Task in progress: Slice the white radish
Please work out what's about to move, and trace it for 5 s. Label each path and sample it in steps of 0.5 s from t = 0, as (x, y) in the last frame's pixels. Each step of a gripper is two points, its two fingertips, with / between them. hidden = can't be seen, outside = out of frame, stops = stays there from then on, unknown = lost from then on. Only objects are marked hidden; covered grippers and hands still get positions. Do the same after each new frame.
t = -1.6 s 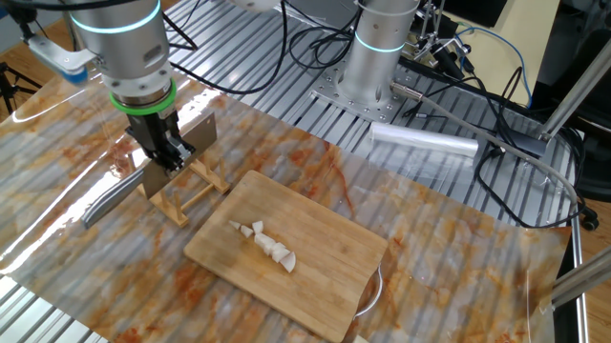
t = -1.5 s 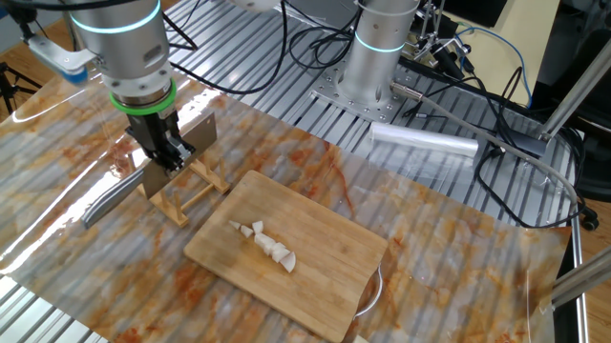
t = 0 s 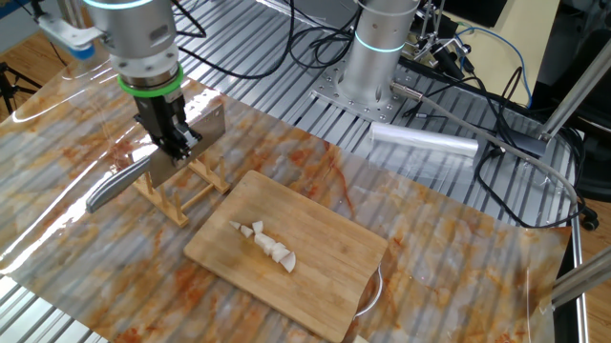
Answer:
steel cleaver: (169, 154) (173, 159) (176, 168) (179, 176) (182, 182) stops
gripper: (178, 163)/(178, 163) (179, 170)/(179, 169) (183, 177)/(182, 177) (185, 184)/(185, 184) (190, 190)/(190, 190) (191, 192)/(191, 192) (192, 193)/(189, 191) (194, 194)/(180, 183) (194, 179)/(174, 164) (210, 167)/(197, 158) (236, 172)/(236, 171)

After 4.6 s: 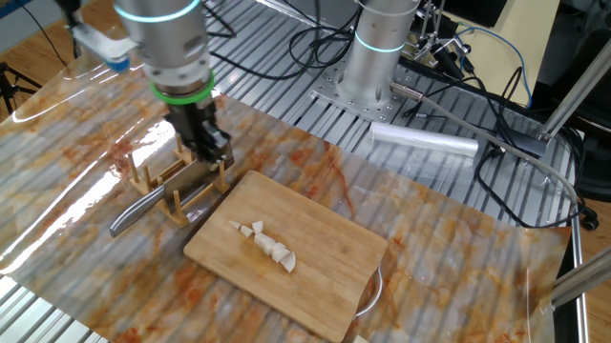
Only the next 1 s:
gripper: (214, 166)/(205, 160) (242, 172)/(242, 172) (256, 174)/(256, 174)

